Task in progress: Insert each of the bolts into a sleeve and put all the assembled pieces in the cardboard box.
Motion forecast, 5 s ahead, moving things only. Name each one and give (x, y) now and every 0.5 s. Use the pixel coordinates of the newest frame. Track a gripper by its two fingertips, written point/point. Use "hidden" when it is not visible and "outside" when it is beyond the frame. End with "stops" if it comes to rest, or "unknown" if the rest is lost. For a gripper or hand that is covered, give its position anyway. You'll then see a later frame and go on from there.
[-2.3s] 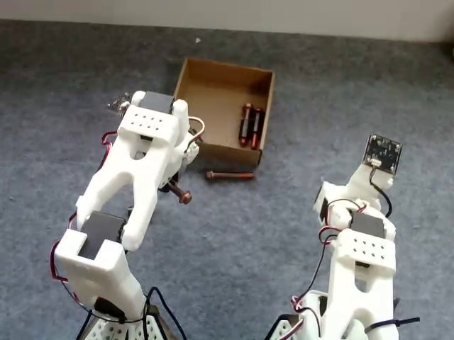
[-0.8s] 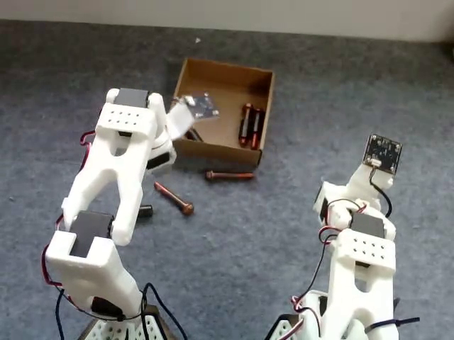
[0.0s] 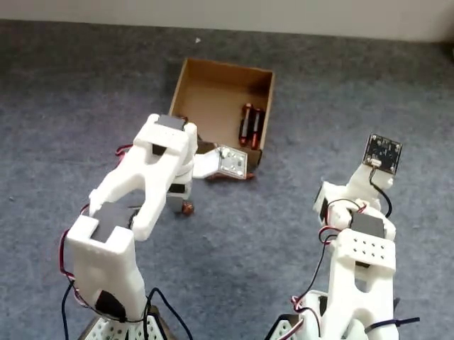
copper bolt: (175, 198) hidden hidden hidden (170, 151) (170, 155) (169, 161) (189, 169) (191, 171) (198, 182) (206, 195)
black sleeve: hidden hidden hidden hidden (280, 191) (254, 192) (221, 194) (217, 196) (212, 202) (212, 204) (214, 206)
left gripper: (170, 186)/(175, 210) (173, 192)/(177, 205) (169, 179)/(174, 186) (164, 161)/(174, 165) (163, 148)/(177, 149) (160, 149)/(174, 147) (157, 154)/(169, 149) (176, 162)/(190, 157) (178, 164)/(192, 159) (180, 172)/(201, 171) (183, 181)/(211, 185)
right gripper: (326, 200)/(340, 203) (326, 199)/(340, 202) (328, 196)/(342, 198) (309, 191)/(325, 192) (277, 186)/(295, 186) (244, 188)/(262, 182) (210, 192)/(227, 180) (206, 195)/(223, 182) (200, 203)/(217, 188) (200, 206)/(216, 190) (201, 208)/(216, 191)

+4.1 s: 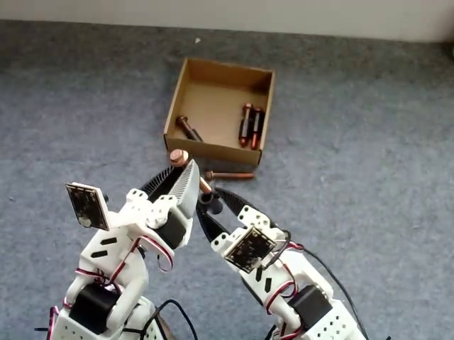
copper bolt: (192, 171) (200, 185) (208, 198) (232, 195) (265, 181) (267, 161) (246, 116) (243, 114) (239, 112) stops
black sleeve: (211, 203) (213, 205) (215, 206) (235, 198) (266, 182) (268, 163) hidden hidden hidden (229, 110) (229, 110)
left gripper: (178, 164)/(193, 159) (181, 173)/(203, 174) (183, 183)/(212, 188) (164, 193)/(196, 194) (129, 205)/(161, 196) (130, 201)/(161, 193) (130, 201)/(161, 193) (100, 205)/(130, 192) (71, 210)/(98, 191) (46, 213)/(72, 190) (41, 213)/(68, 189)
right gripper: (199, 205)/(216, 189) (200, 207)/(216, 190) (201, 209)/(216, 191) (221, 197)/(237, 182) (253, 175)/(272, 168) (255, 157)/(275, 149) (237, 115)/(256, 107) (220, 136)/(238, 126) (204, 156)/(220, 145) (185, 177)/(199, 164) (157, 201)/(168, 184)

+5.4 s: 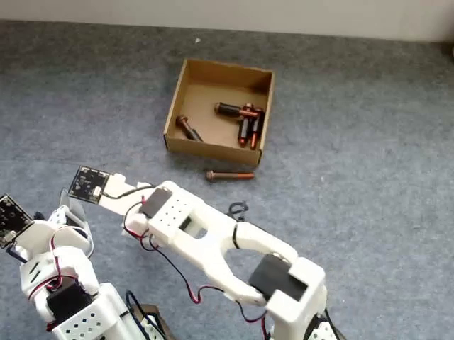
black sleeve: hidden hidden hidden hidden (261, 194) (305, 203) (323, 206) (332, 210) (338, 211) stops
left gripper: (38, 212)/(64, 188) (38, 212)/(64, 188) (39, 211)/(66, 188) (52, 200)/(82, 182) (86, 193)/(118, 182) (139, 195)/(165, 195) (169, 183)/(174, 183) (185, 172)/(193, 171) (203, 167)/(227, 162) (209, 179)/(230, 170) (210, 183)/(226, 171)
right gripper: (135, 221)/(143, 200) (136, 219)/(143, 204) (137, 217)/(144, 204) (184, 203)/(194, 193) (256, 198)/(270, 193) (297, 207)/(313, 206) (314, 208)/(331, 211) (322, 212)/(339, 216) (329, 213)/(345, 217) stops

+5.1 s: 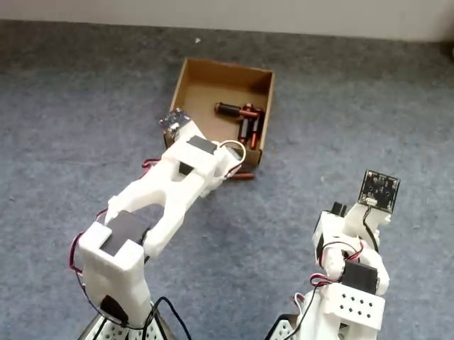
copper bolt: (230, 175) (228, 178) (222, 186) (209, 190) (196, 194) (187, 199) (185, 197) (182, 188) (180, 172) (179, 156) (180, 151)
black sleeve: (338, 211) (338, 211) (338, 211) (337, 210) (335, 210) (333, 210) (311, 206) (286, 200) (260, 196) (233, 192) (220, 190)
left gripper: (210, 184)/(226, 171) (210, 184)/(222, 172) (209, 183)/(217, 176) (197, 184)/(206, 178) (186, 185)/(195, 180) (177, 188)/(188, 183) (176, 183)/(186, 180) (171, 174)/(182, 171) (167, 162)/(179, 158) (162, 149)/(175, 145) (161, 145)/(175, 141)
right gripper: (329, 213)/(345, 217) (329, 213)/(345, 217) (329, 213)/(345, 217) (327, 213)/(344, 217) (326, 212)/(342, 216) (323, 212)/(340, 215) (302, 208)/(320, 209) (277, 203)/(295, 200) (250, 199)/(268, 193) (224, 194)/(242, 186) (210, 193)/(228, 182)

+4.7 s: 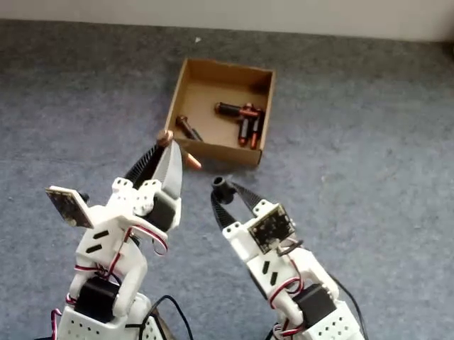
copper bolt: (179, 149) (181, 152) (184, 157) (195, 168) (226, 172) (256, 176) (267, 175) (278, 172) hidden hidden (241, 123)
black sleeve: (223, 190) (218, 190) (215, 191) (219, 191) (239, 184) (258, 177) (267, 174) (278, 170) (264, 149) (243, 125) (237, 128)
left gripper: (160, 144)/(174, 140) (161, 146)/(175, 142) (164, 150)/(177, 146) (171, 160)/(185, 156) (181, 164)/(197, 163) (191, 168)/(209, 170) (158, 173)/(165, 174) (139, 190)/(145, 190) (137, 201)/(143, 201) (137, 210)/(143, 210) (137, 210)/(143, 210)
right gripper: (213, 193)/(231, 183) (209, 193)/(227, 182) (206, 194)/(223, 181) (209, 192)/(227, 181) (228, 185)/(247, 175) (247, 177)/(267, 170) (256, 173)/(276, 166) (267, 169)/(287, 163) (257, 147)/(275, 141) (240, 122)/(256, 115) (238, 121)/(262, 112)

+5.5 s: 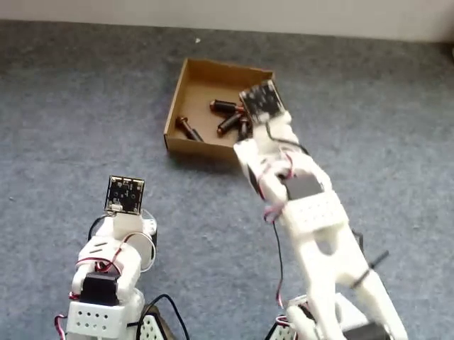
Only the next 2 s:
left gripper: (137, 210)/(143, 210) (137, 210)/(143, 210) (137, 212)/(143, 212) (138, 223)/(143, 223) (138, 235)/(144, 235)
right gripper: (241, 123)/(264, 115) (254, 154)/(270, 149) (266, 183)/(276, 181) (270, 208)/(279, 206) (275, 234)/(281, 232)

